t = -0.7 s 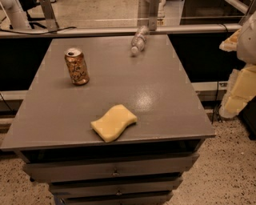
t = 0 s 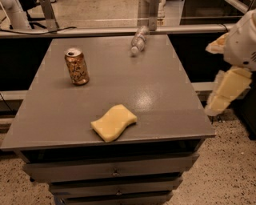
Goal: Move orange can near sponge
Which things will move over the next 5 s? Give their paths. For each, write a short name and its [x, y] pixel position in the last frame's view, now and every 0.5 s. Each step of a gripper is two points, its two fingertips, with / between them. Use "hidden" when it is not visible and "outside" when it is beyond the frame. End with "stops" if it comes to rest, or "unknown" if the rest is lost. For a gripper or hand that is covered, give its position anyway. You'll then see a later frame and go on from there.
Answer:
orange soda can: [77, 66] [77, 66] [77, 66] [77, 66] [77, 66] [77, 66] [77, 66] [77, 66] [77, 66] [78, 67] [86, 68]
robot gripper with yellow fingers: [209, 111]/[208, 49] [167, 104]/[169, 48] [125, 96]/[131, 48] [98, 91]/[106, 47] [93, 91]/[101, 48] [85, 89]/[94, 47] [78, 86]/[88, 46] [72, 83]/[83, 46] [69, 79]/[78, 51] [69, 74]/[76, 57] [76, 75]/[84, 57]

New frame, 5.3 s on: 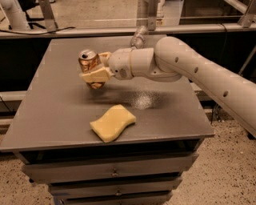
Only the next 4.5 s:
orange soda can: [92, 69] [113, 74] [135, 81] [145, 89] [147, 93] [147, 94] [146, 95] stops
robot gripper with yellow fingers: [82, 76]/[90, 58] [102, 81]/[111, 61] [124, 88]/[134, 68] [133, 97]/[145, 76] [136, 100]/[148, 79] [135, 101]/[148, 81] [134, 102]/[147, 82] [134, 116]/[154, 78] [138, 123]/[161, 77] [163, 117]/[183, 67]

